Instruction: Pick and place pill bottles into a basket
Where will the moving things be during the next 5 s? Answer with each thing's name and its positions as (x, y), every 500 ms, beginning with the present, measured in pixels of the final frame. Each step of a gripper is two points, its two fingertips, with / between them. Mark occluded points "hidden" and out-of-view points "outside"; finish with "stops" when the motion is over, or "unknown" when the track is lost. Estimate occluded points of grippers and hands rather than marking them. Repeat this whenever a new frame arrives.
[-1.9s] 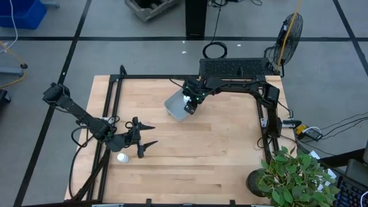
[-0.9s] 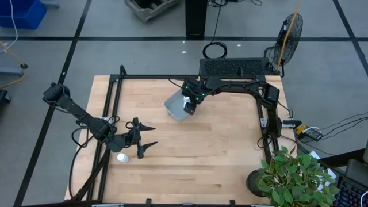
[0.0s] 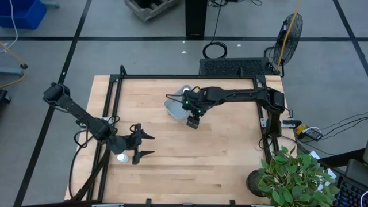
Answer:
white pill bottle: (123, 158) (123, 158) (123, 158) (123, 158) (123, 158) (123, 158) (128, 154) (139, 146) (151, 136) (161, 120) (171, 105)
robot's left gripper: (155, 139)/(155, 151) (141, 143)/(141, 154) (123, 150)/(126, 160) (119, 150)/(123, 160) (120, 150)/(125, 160) (119, 151)/(124, 160) (122, 153)/(125, 158) (133, 142)/(136, 148) (150, 134)/(151, 139) (160, 114)/(161, 120) (168, 101)/(170, 106)
robot's right gripper: (190, 120)/(193, 114) (191, 133)/(193, 125) (186, 143)/(187, 134) (185, 144)/(186, 136) (185, 144)/(186, 136) (185, 144)/(186, 136) (184, 144)/(185, 136) (184, 146)/(184, 138) (193, 138)/(193, 131) (209, 131)/(209, 124) (219, 132)/(218, 125)

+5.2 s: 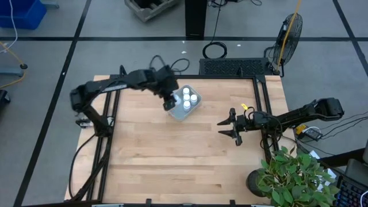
robot's left gripper: (173, 95)/(175, 100) (173, 96)/(174, 101) (176, 102)/(177, 107) (176, 100)/(178, 107) (175, 100)/(176, 107) (173, 101)/(173, 101) (163, 112)/(163, 113) (153, 118)/(153, 118) (150, 124)/(150, 125) (149, 114)/(149, 114) (149, 114)/(149, 114)

